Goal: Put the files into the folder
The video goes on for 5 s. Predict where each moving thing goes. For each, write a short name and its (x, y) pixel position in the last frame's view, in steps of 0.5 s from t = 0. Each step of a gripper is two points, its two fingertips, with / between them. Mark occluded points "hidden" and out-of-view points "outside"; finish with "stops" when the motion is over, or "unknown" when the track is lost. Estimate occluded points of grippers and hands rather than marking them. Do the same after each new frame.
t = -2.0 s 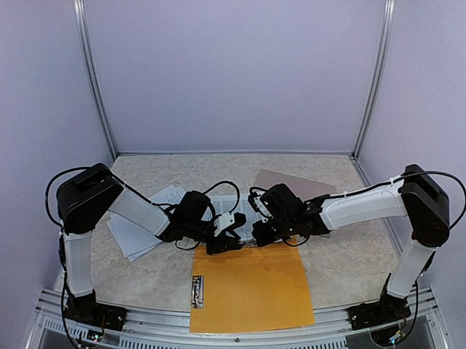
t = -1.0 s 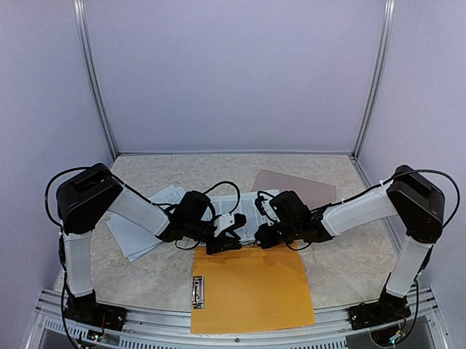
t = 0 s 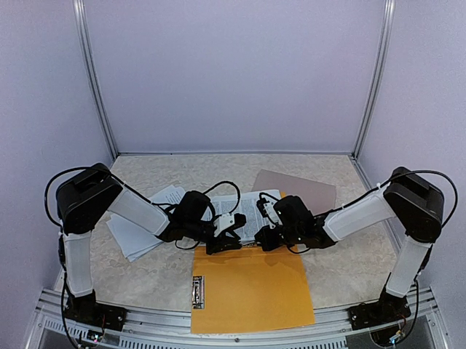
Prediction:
right gripper: (263, 250)/(255, 238) (263, 251)/(254, 238) (264, 251)/(254, 237) (265, 253)/(255, 238) (265, 253)/(255, 239) (266, 254)/(256, 241) (266, 257)/(257, 242) (267, 259)/(259, 244) (269, 261)/(259, 247) (270, 263)/(260, 251) (274, 262)/(261, 250)

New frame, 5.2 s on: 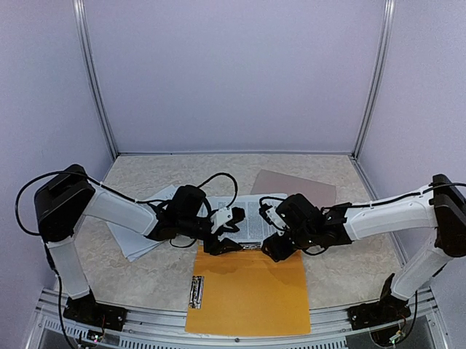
orange folder with metal clips: (249, 265) (249, 265) (245, 261) (263, 250) (268, 248) (274, 245) (276, 244) (276, 244) (276, 246) (277, 248) (283, 251)
white document with dense text: (248, 220) (248, 220) (269, 222) (295, 219) (305, 221) (316, 224) (320, 225) (320, 225) (321, 227) (322, 230) (326, 234)
left gripper: (242, 248)/(239, 230) (226, 254)/(217, 233) (217, 247)/(203, 229) (223, 241)/(211, 225) (223, 232)/(217, 221) (224, 222)/(224, 216) (224, 218)/(226, 214) (217, 227)/(218, 224) (217, 226)/(218, 222) (217, 224)/(219, 220) (220, 224)/(223, 220)
right gripper: (275, 261)/(261, 249) (260, 260)/(243, 252) (268, 255)/(251, 244) (278, 247)/(266, 231) (273, 236)/(260, 222) (268, 225)/(255, 212) (259, 223)/(241, 212) (253, 224)/(232, 217) (257, 225)/(236, 218) (261, 226)/(241, 219) (262, 229)/(249, 218)

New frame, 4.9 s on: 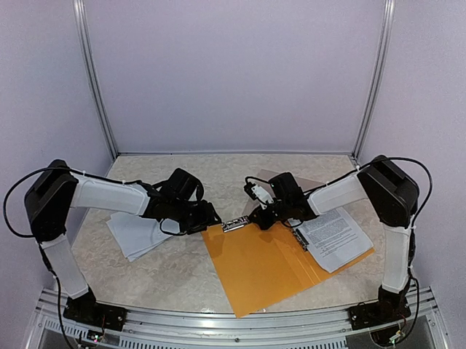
orange folder with metal clips: (283, 251) (285, 253) (285, 253) (285, 253) (285, 253) (284, 253) (281, 254) (275, 257) stops
white document with dense text: (326, 234) (328, 236) (328, 236) (328, 236) (328, 236) (328, 238) (326, 240) (322, 244) (322, 247) stops
left gripper: (220, 224)/(221, 220) (224, 220)/(233, 215) (225, 223)/(231, 218) (226, 225)/(230, 221) (226, 227)/(228, 224) (226, 228)/(227, 224) (223, 228)/(225, 224) (218, 226)/(220, 223) stops
right gripper: (262, 229)/(249, 218) (262, 229)/(252, 219) (262, 229)/(252, 219) (263, 229)/(251, 219) (263, 229)/(251, 219) (263, 231)/(250, 222) (262, 230)/(245, 223) (257, 226)/(238, 222) (256, 231)/(237, 228) stops

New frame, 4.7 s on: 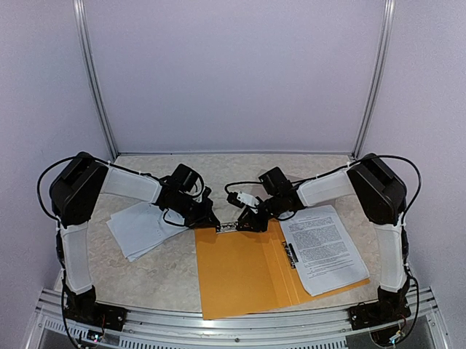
white document with dense text: (321, 249) (321, 249) (321, 249) (321, 249) (321, 249) (321, 249) (321, 249) (321, 249) (324, 238) (325, 245) (322, 256)
left gripper: (219, 227)/(221, 223) (218, 228)/(221, 224) (218, 228)/(220, 224) (218, 228)/(220, 224) (218, 228)/(220, 224) (218, 228)/(220, 224) (218, 229)/(220, 225) (218, 230)/(220, 225) (220, 234)/(222, 229) (220, 237)/(222, 233) (216, 236)/(218, 232)

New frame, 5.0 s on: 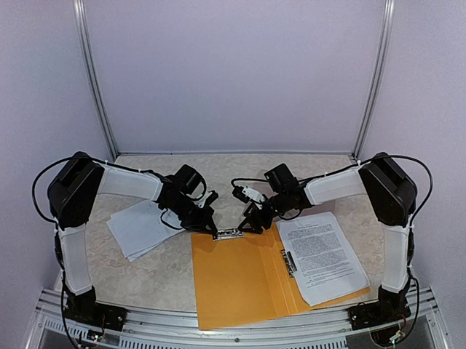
right gripper: (258, 233)/(238, 229) (257, 233)/(236, 230) (255, 233)/(234, 230) (253, 234)/(232, 231) (253, 234)/(232, 231) (253, 234)/(232, 231) (253, 233)/(232, 231) (253, 233)/(233, 228) (251, 232)/(233, 224) (251, 231)/(234, 220) (254, 227)/(236, 218)

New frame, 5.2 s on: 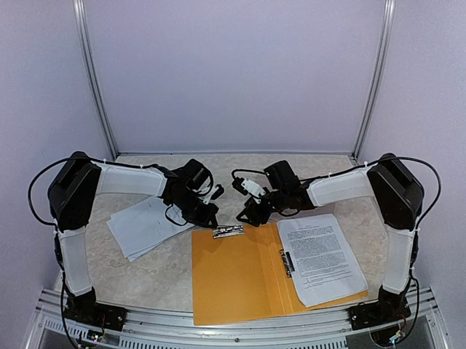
left gripper: (215, 229)/(218, 225) (221, 218)/(224, 215) (219, 209)/(232, 206) (192, 208)/(203, 199) (172, 204)/(177, 192) (172, 207)/(177, 195) (174, 211)/(178, 200) (175, 213)/(179, 202) (169, 215)/(174, 207) (145, 235)/(164, 227) (136, 245)/(161, 231)
right gripper: (256, 226)/(237, 218) (261, 227)/(241, 218) (263, 228)/(244, 218) (243, 226)/(225, 215) (220, 224)/(206, 211) (230, 227)/(217, 211) (244, 232)/(232, 213) (252, 236)/(240, 218) (238, 221)/(226, 207) (203, 212)/(190, 203) (208, 217)/(195, 212)

